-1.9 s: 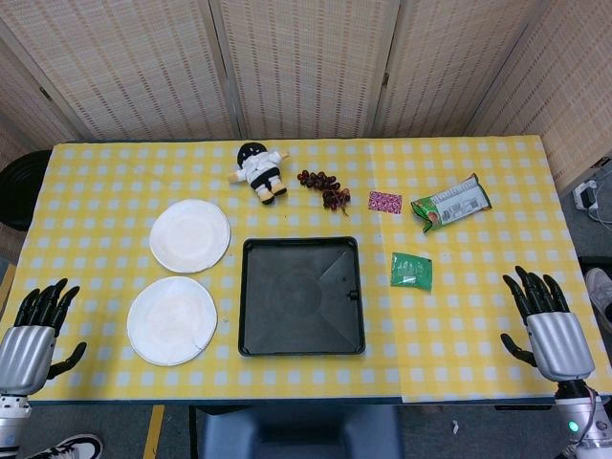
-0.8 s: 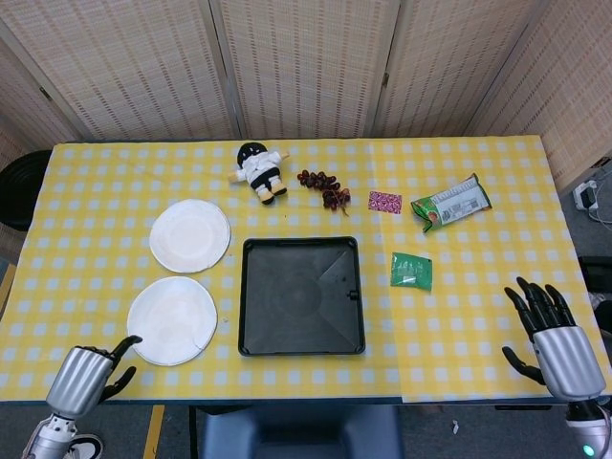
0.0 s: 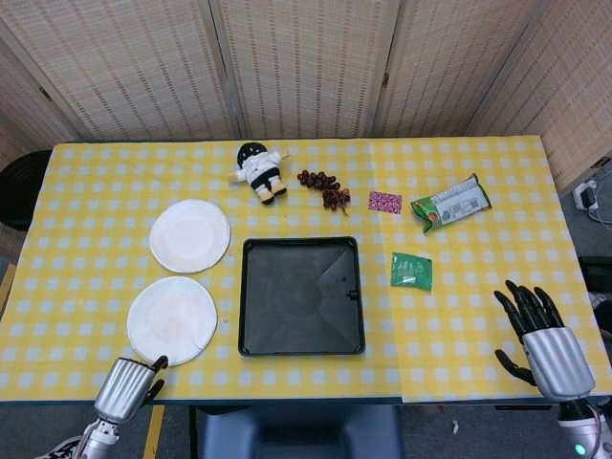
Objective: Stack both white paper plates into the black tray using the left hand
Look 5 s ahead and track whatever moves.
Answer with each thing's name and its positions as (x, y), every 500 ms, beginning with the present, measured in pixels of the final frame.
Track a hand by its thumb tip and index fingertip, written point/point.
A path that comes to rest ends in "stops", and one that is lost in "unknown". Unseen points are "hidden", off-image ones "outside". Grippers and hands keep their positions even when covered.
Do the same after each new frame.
white paper plate: (172, 320) (172, 320) (172, 320) (172, 318) (172, 314) (160, 308) (180, 305) (229, 305) (270, 300) (287, 291) (296, 290)
left hand: (163, 382)/(165, 365) (168, 372)/(171, 357) (173, 366)/(175, 352) (174, 361)/(176, 350) (171, 355)/(171, 347) (151, 344)/(151, 339) (164, 341)/(165, 336) (211, 342)/(213, 336) (253, 332)/(255, 327) (272, 321)/(276, 315) (283, 320)/(286, 314)
right hand: (497, 352)/(495, 293) (497, 350)/(495, 292) (497, 350)/(495, 291) (498, 349)/(496, 290) (498, 350)/(496, 290) (496, 351)/(493, 292) (495, 353)/(493, 294) (499, 353)/(499, 292) (506, 347)/(509, 286) (514, 340)/(520, 279) (520, 337)/(529, 276)

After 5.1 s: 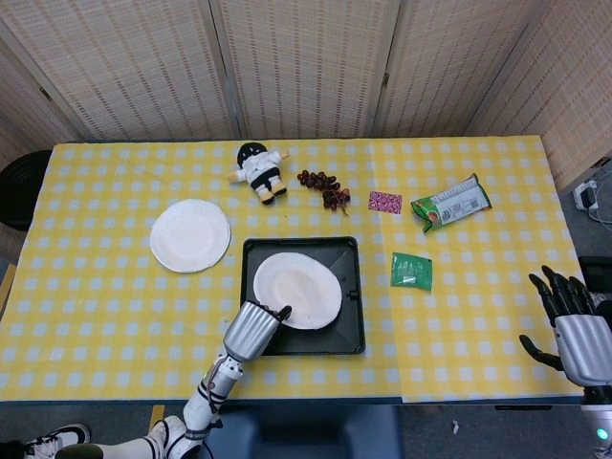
left hand: (285, 320)/(288, 315) (285, 331)/(302, 305) (279, 331)/(299, 298) (256, 314)/(275, 277) (177, 281)/(184, 254) (178, 272)/(183, 255) (182, 268)/(187, 255) (181, 265)/(185, 252) (182, 264)/(186, 251) (186, 264)/(190, 253) (188, 262)/(192, 252)
right hand: (521, 337)/(531, 275) (522, 338)/(531, 277) (520, 339)/(529, 277) (517, 341)/(523, 280) (510, 344)/(513, 284) (508, 344)/(512, 283) (509, 342)/(514, 281) (512, 340)/(518, 279) (516, 336)/(522, 276) stops

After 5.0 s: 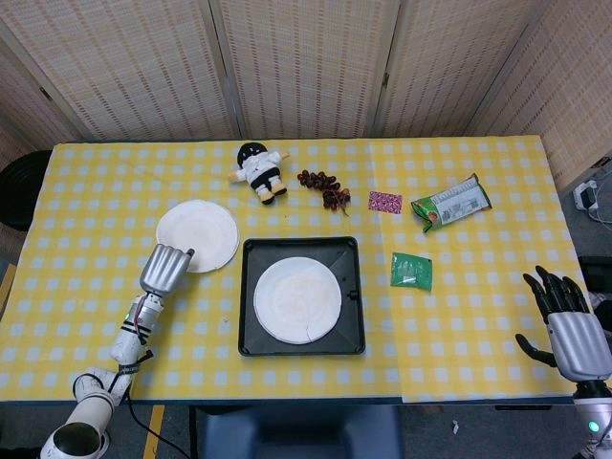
white paper plate: (197, 236) (201, 230) (220, 242) (266, 276) (296, 296) (305, 298) stops
left hand: (188, 262)/(192, 252) (186, 261)/(188, 251) (200, 276)/(201, 269) (240, 308)/(243, 301) (271, 324)/(275, 318) (281, 324)/(285, 318) (281, 323)/(286, 315) (281, 325)/(289, 312) (273, 323)/(289, 299) (216, 312)/(231, 279) (105, 337)/(88, 281)
right hand: (517, 336)/(525, 275) (515, 338)/(521, 277) (512, 340)/(517, 280) (511, 345)/(516, 284) (516, 348)/(523, 286) (522, 347)/(531, 284) (525, 345)/(535, 282) (525, 347)/(535, 284) (526, 347)/(535, 285) (519, 352)/(526, 290) (512, 351)/(518, 289)

